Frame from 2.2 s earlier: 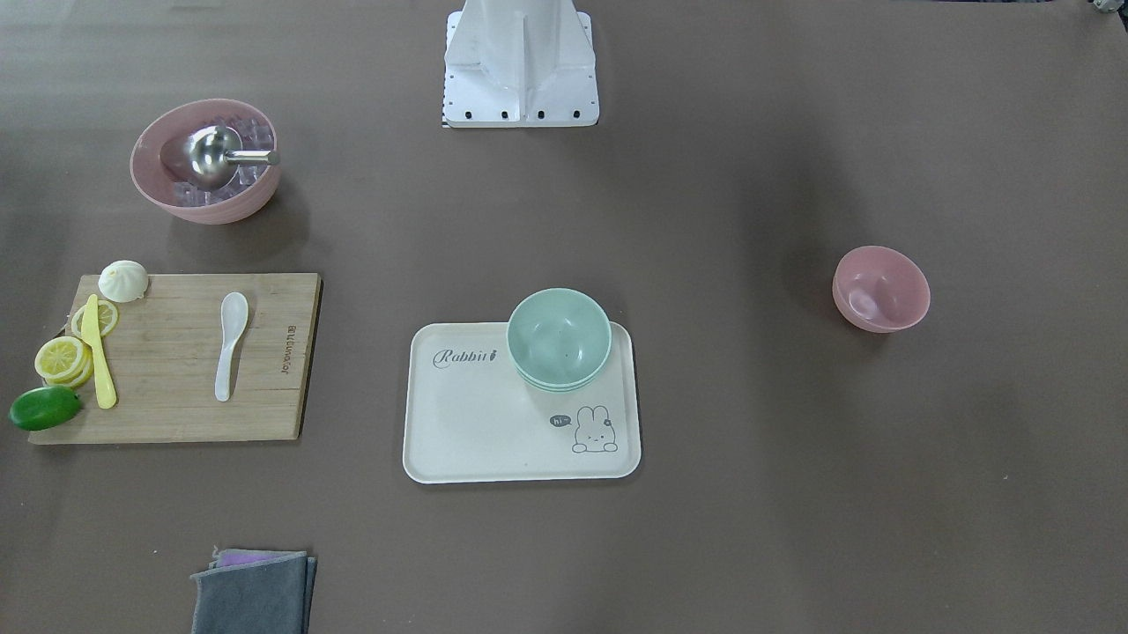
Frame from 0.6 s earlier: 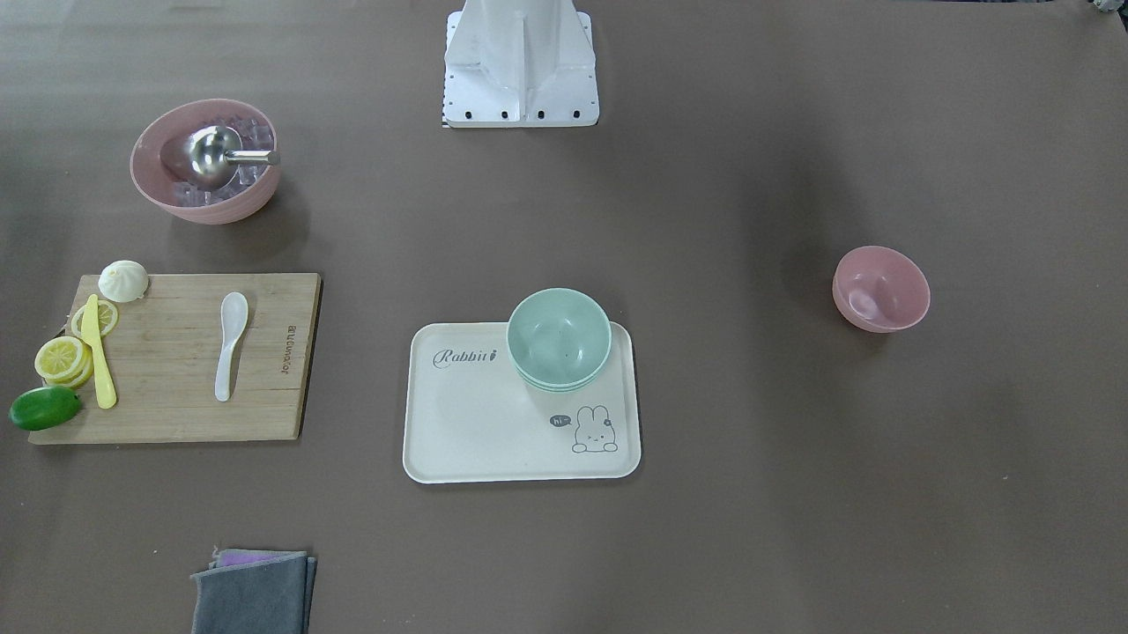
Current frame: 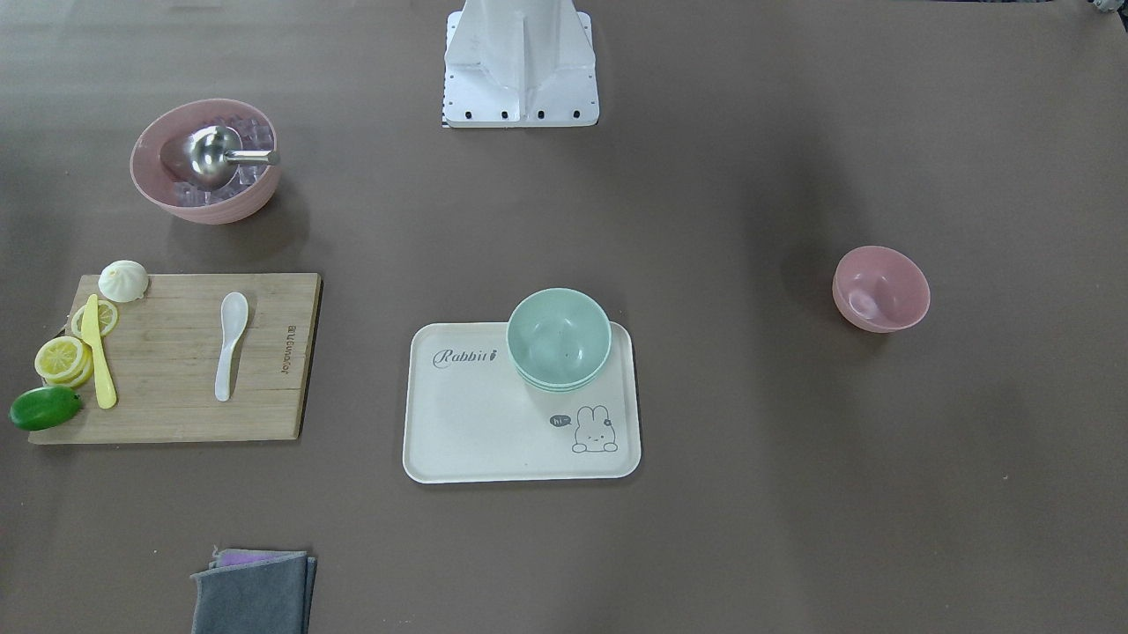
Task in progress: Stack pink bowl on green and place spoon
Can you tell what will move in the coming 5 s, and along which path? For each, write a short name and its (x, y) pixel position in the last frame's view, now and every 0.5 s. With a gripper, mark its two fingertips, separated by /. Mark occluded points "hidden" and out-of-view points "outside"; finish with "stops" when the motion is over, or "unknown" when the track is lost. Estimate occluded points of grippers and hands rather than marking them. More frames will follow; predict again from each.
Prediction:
robot's left gripper: outside outside outside outside outside outside outside outside outside outside (1105, 277)/(1043, 286)

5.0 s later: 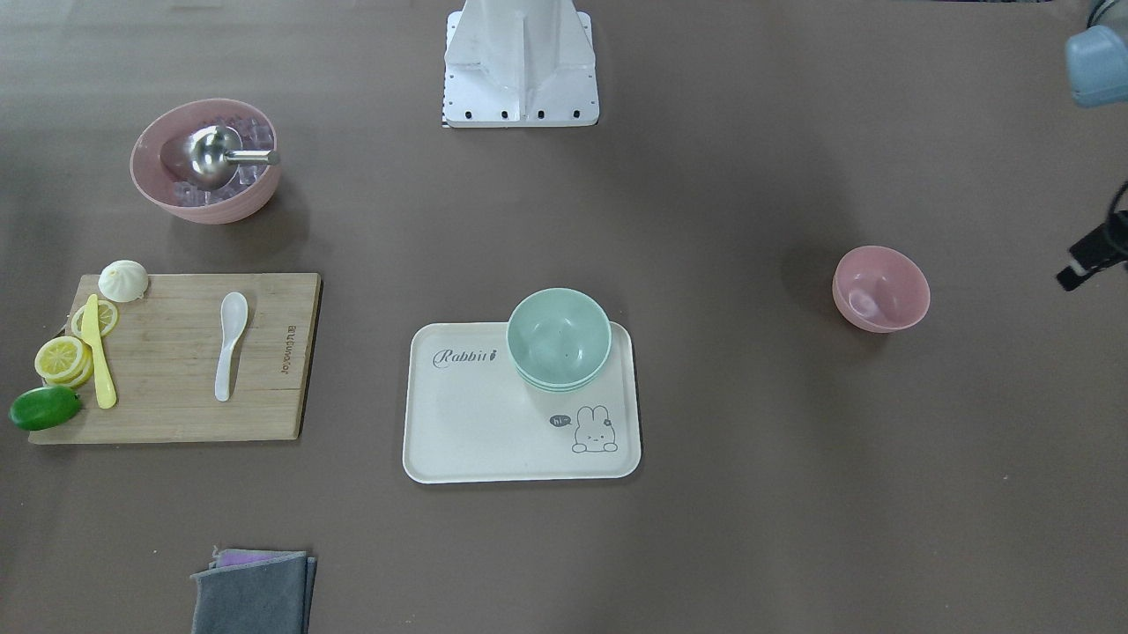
small pink bowl: (881, 289) (881, 289) (881, 288) (874, 282) (866, 276) (872, 245) (862, 244) (846, 255) (839, 258) stops
robot's left gripper: (1117, 276)/(1055, 286) (953, 303)/(902, 309) (938, 297)/(891, 302) (933, 276)/(892, 280) (900, 270)/(896, 270) (910, 233)/(908, 233) (895, 245)/(893, 246) (881, 250)/(880, 250) stops
robot's right gripper: outside outside outside outside outside outside (34, 325)/outside (194, 358)/(121, 364) (254, 363)/(193, 370) (264, 360)/(213, 366) (247, 363)/(235, 364)

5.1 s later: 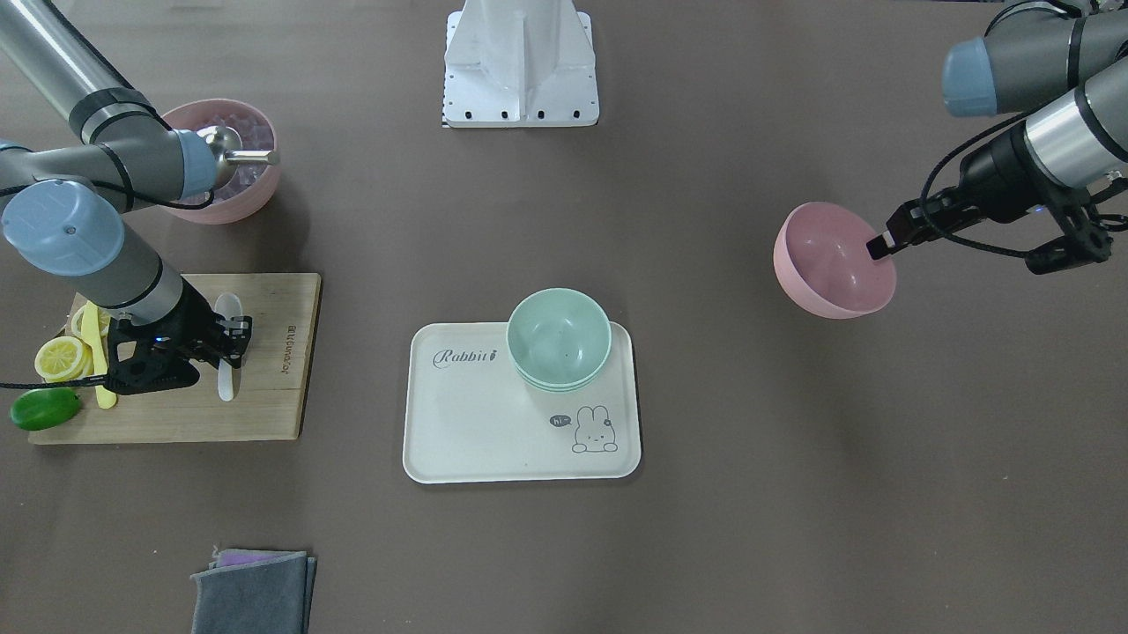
small pink bowl: (834, 261) (739, 277) (645, 293) (587, 312) (575, 313) (562, 315) (559, 320) (560, 326) stops
white spoon: (227, 340) (212, 338) (196, 337) (189, 336) (190, 336) (190, 336) (213, 323) (244, 305) (321, 288) (502, 280) (546, 322)
robot's left gripper: (874, 254)/(872, 254) (827, 265)/(825, 265) (683, 282)/(681, 282) (633, 308)/(630, 308) (614, 310)/(612, 310) (602, 307)/(599, 307) (608, 308)/(596, 310) (645, 306)/(591, 318) (861, 312)/(812, 328) (1110, 288)/(1052, 291) outside/(1080, 277)
robot's right gripper: (247, 363)/(235, 365) (227, 368)/(215, 369) (206, 365)/(194, 367) (207, 361)/(194, 363) (207, 361)/(195, 362) (208, 361)/(195, 363) (208, 361)/(195, 363) (216, 355)/(203, 357) (344, 306)/(331, 308) (526, 313)/(513, 315) (582, 367)/(569, 368)

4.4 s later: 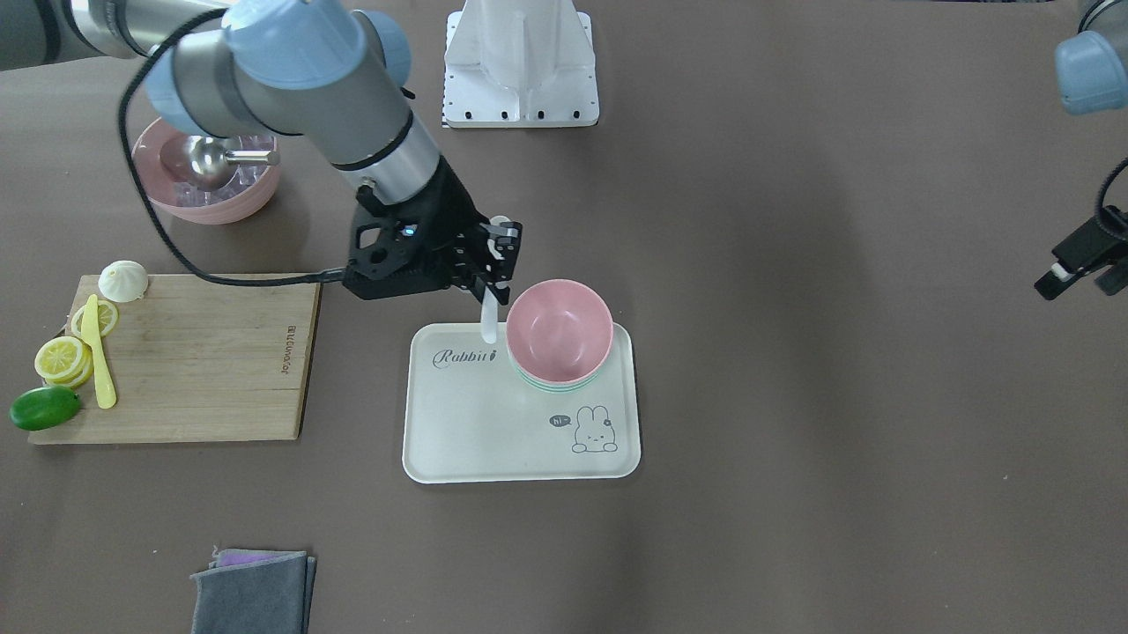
white spoon: (495, 273) (539, 315) (566, 345) (560, 351) stops
robot's left gripper: (1094, 293)/(1037, 297) outside/(1080, 278) outside/(1080, 276) outside/(1080, 276) outside/(1083, 276) outside outside outside outside outside outside
robot's right gripper: (506, 305)/(493, 307) (580, 361)/(567, 362) (584, 377)/(571, 378) (593, 370)/(559, 374) (552, 319)/(479, 331) (273, 308)/(182, 319) outside outside outside outside outside

